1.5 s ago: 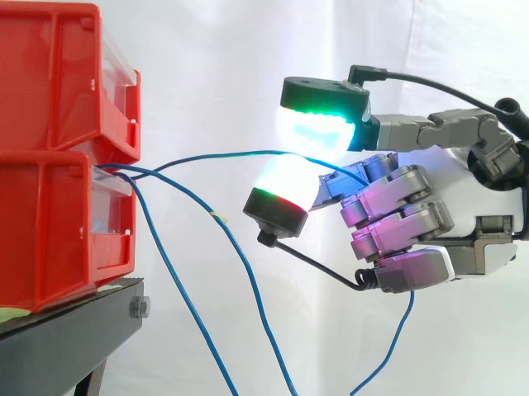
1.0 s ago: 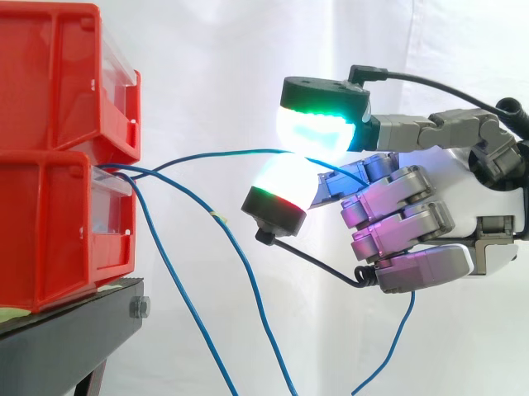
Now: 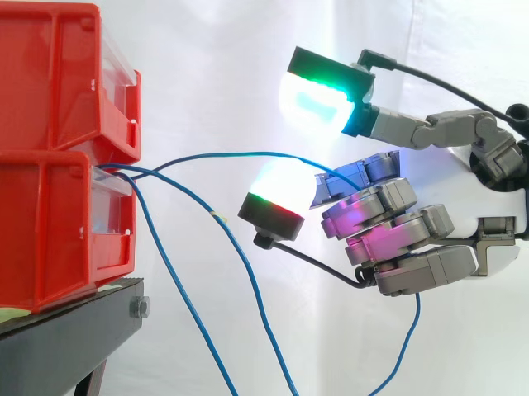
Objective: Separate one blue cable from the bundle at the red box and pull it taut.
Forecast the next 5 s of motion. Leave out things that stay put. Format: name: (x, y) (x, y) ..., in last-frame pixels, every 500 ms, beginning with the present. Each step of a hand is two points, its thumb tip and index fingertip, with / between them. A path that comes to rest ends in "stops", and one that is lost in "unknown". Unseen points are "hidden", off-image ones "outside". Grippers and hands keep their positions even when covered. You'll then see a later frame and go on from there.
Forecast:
blue cable: (332, 172) (333, 181) (334, 189) (332, 196) (324, 218) (324, 218) (330, 207) (333, 200) (338, 192) (341, 186) (338, 193)
robot hand with glowing fingertips: (309, 116)/(287, 174) (313, 134)/(289, 175) (317, 153)/(291, 176) (315, 140)/(289, 189) (312, 161)/(280, 227) (318, 180)/(283, 243) (317, 179)/(281, 234) (318, 174)/(277, 226) (312, 168)/(274, 203) (308, 144)/(272, 190) (305, 163)/(274, 200)

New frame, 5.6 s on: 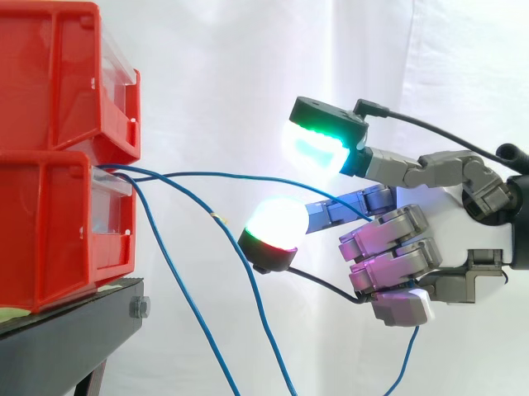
blue cable: (334, 198) (324, 205) (325, 205) (328, 203) (332, 197) (336, 190) (340, 183) (341, 182) (341, 181) (341, 184) (341, 187)
robot hand with glowing fingertips: (309, 159)/(279, 214) (310, 188)/(287, 215) (311, 189)/(288, 217) (310, 186)/(288, 211) (311, 178)/(290, 202) (311, 168)/(293, 194) (312, 159)/(295, 186) (313, 157)/(296, 183) (308, 142)/(297, 182) (306, 158)/(296, 186) (312, 147)/(291, 187)

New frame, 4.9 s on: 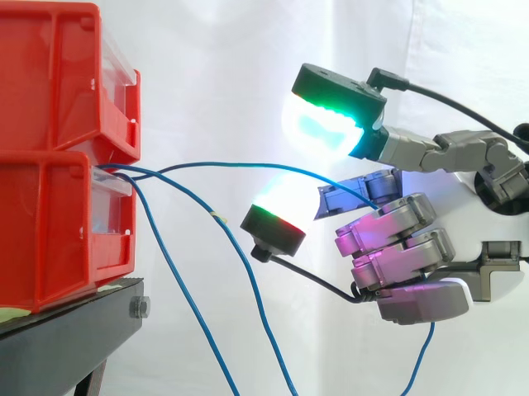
blue cable: (341, 186) (341, 188) (341, 187) (338, 193) (333, 199) (328, 203) (324, 207) (319, 213) (297, 236) (294, 238) (293, 247)
robot hand with glowing fingertips: (312, 143)/(290, 186) (310, 165)/(297, 189) (303, 162)/(297, 188) (304, 170)/(297, 196) (311, 187)/(293, 201) (319, 207)/(287, 205) (322, 209)/(282, 209) (305, 167)/(276, 221) (294, 216)/(259, 271) (293, 222)/(266, 255) (292, 232)/(267, 255)

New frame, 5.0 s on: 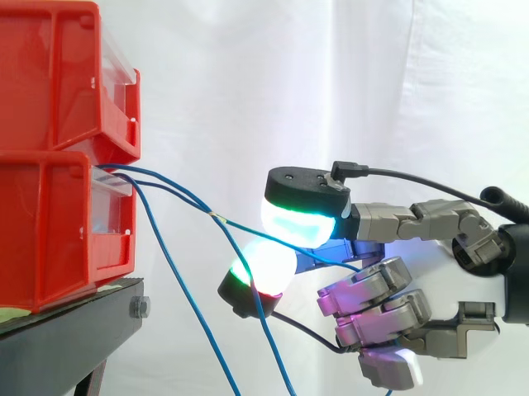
blue cable: (293, 247) (293, 247) (302, 240) (308, 230) (310, 223) (311, 228) (309, 223) (308, 226) (306, 230) (306, 230) (308, 226)
robot hand with glowing fingertips: (292, 232)/(267, 255) (296, 233)/(266, 253) (308, 229)/(278, 248) (313, 217)/(285, 243) (311, 208)/(287, 240) (313, 216)/(292, 240) (305, 205)/(293, 241) (304, 211)/(290, 244) (307, 221)/(288, 248) (302, 208)/(285, 249) (296, 209)/(280, 235)

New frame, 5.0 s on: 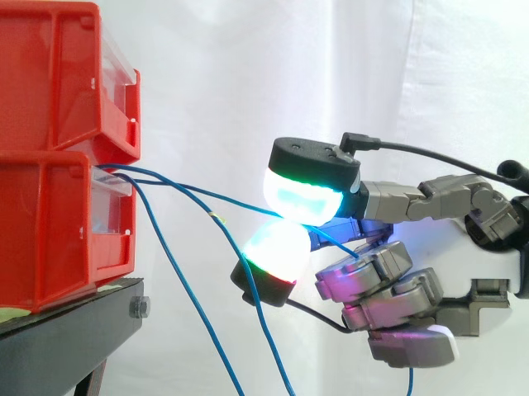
blue cable: (308, 226) (306, 227) (299, 237) (303, 233) (310, 224) (318, 212) (320, 209) (321, 213) (323, 221) (324, 229) (325, 216)
robot hand with glowing fingertips: (296, 209)/(280, 235) (296, 214)/(280, 240) (309, 222)/(283, 288) (316, 224)/(287, 274) (320, 215)/(291, 251) (322, 200)/(294, 224) (323, 196)/(296, 217) (358, 209)/(333, 229) (416, 233)/(393, 255) (474, 258)/(453, 281) (485, 244)/(462, 266)

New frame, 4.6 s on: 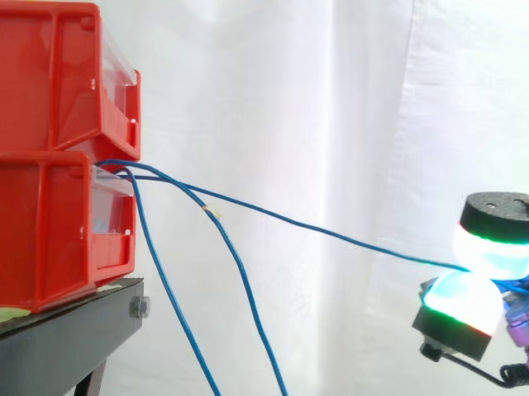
blue cable: (324, 231) (325, 212) (326, 201) stops
robot hand with glowing fingertips: (486, 263)/(465, 286) (485, 239)/(461, 262) (484, 226)/(459, 247) stops

